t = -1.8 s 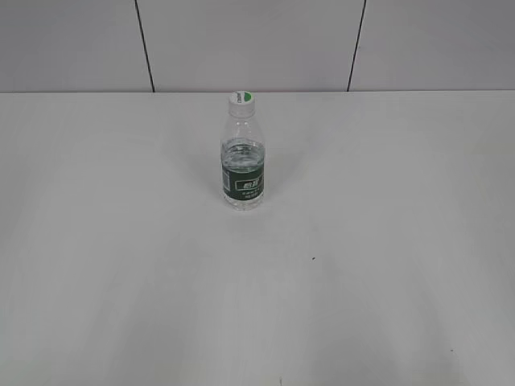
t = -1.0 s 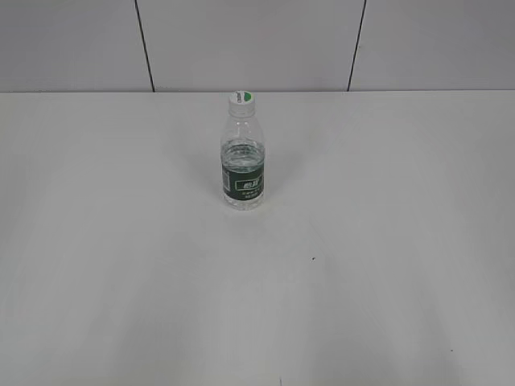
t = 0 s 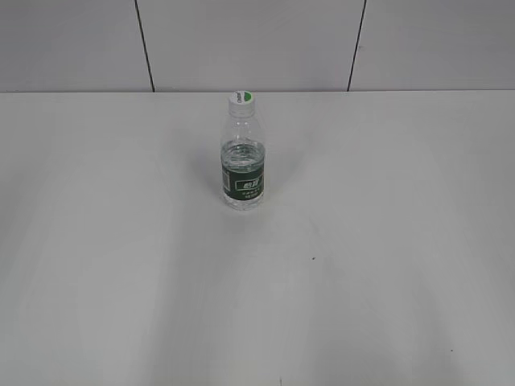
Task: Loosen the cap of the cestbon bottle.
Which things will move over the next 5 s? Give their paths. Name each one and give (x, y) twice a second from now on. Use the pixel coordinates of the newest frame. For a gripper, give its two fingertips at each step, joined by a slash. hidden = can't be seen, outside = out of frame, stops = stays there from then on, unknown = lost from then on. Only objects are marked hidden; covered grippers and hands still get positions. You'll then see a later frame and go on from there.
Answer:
clear water bottle with green label: (242, 158) (242, 158) (242, 158) (242, 158) (242, 158) (242, 158) (242, 158) (243, 159) (244, 159) (246, 162) (253, 175)
white and green bottle cap: (241, 101) (241, 101) (241, 101) (241, 101) (241, 101) (241, 101) (241, 101) (240, 100) (239, 97) (240, 99) (251, 118)
robot's left gripper: outside outside (100, 112)/(114, 117) (167, 122)/(176, 129) (187, 147)/(194, 156) (195, 154)/(209, 174) (219, 158)/(234, 180) (243, 166)/(258, 185) (258, 172)/(268, 185) (265, 176)/(273, 191) (273, 191)/(278, 213)

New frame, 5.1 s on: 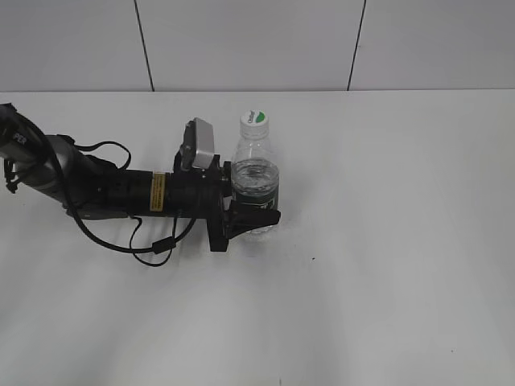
clear water bottle with green label: (255, 179) (260, 181) (262, 183) (263, 181) (263, 179) (263, 176) stops
white and green bottle cap: (254, 122) (260, 125) (263, 126) (264, 124) (265, 121) stops
robot's right gripper: outside outside (361, 82)/(400, 91) (285, 69)/(323, 75) (255, 97)/(291, 104) (250, 114)/(287, 120) (251, 122)/(286, 127) (253, 123)/(280, 127) (253, 123)/(280, 127) (253, 125)/(278, 125) (256, 128)/(273, 119)

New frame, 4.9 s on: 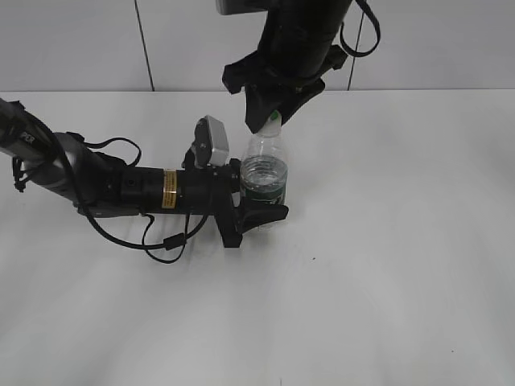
robot's right gripper: (256, 128)/(275, 120) (254, 131)/(264, 117) (260, 133)/(260, 115) (264, 136)/(257, 117) (269, 137)/(253, 119) (267, 138)/(252, 120) (264, 140)/(248, 117) (255, 140)/(246, 111) (245, 114)/(262, 93) (256, 100)/(294, 101) (243, 99)/(282, 107)

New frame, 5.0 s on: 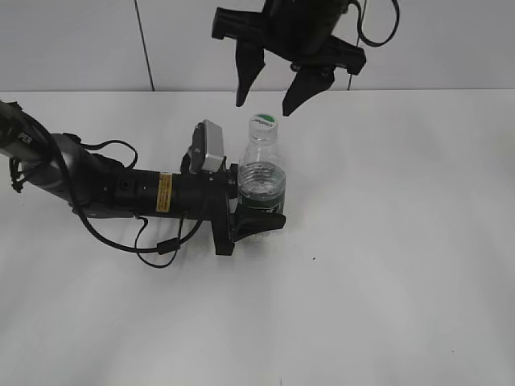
robot's right gripper: (242, 100)/(281, 108) (245, 114)/(284, 121) (247, 120)/(282, 126) (248, 126)/(280, 132) (250, 127)/(276, 131) (251, 134)/(269, 125) (257, 139)/(262, 122) (263, 139)/(257, 120) stops

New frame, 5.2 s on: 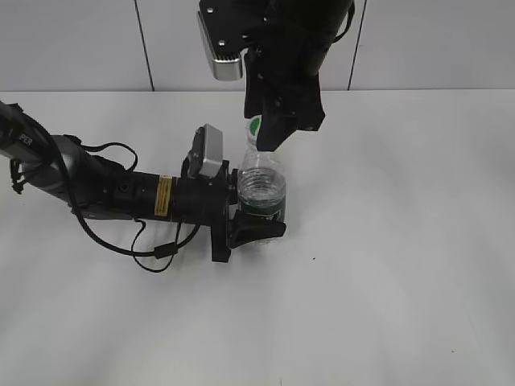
robot's right gripper: (265, 144)/(252, 116) (264, 146)/(254, 114) (262, 147)/(256, 113) (259, 146)/(255, 111) (253, 115)/(268, 84) (235, 88)/(283, 88) (244, 88)/(296, 97) (245, 122)/(296, 131) (235, 126)/(277, 133) (244, 137)/(278, 141) (251, 136)/(278, 139)

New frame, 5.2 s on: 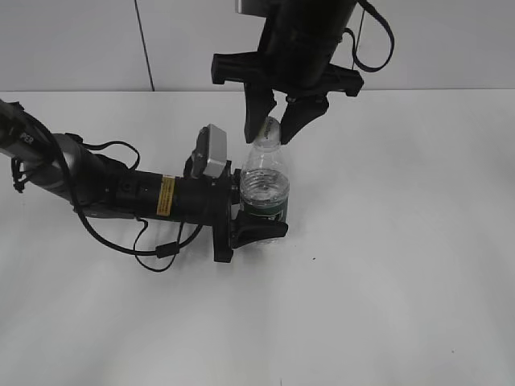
white and green bottle cap: (267, 130) (268, 130) (270, 129) (277, 118) (306, 90) (382, 105) (435, 161) (421, 195) (418, 201) stops
robot's right gripper: (253, 134)/(279, 134) (259, 139)/(278, 129) (270, 140)/(278, 123) (274, 132)/(280, 115) (297, 99)/(307, 83) (376, 115)/(391, 109) (423, 166)/(440, 166) (404, 197)/(421, 201) (407, 200)/(423, 204) (407, 200)/(424, 204) (407, 203)/(424, 208)

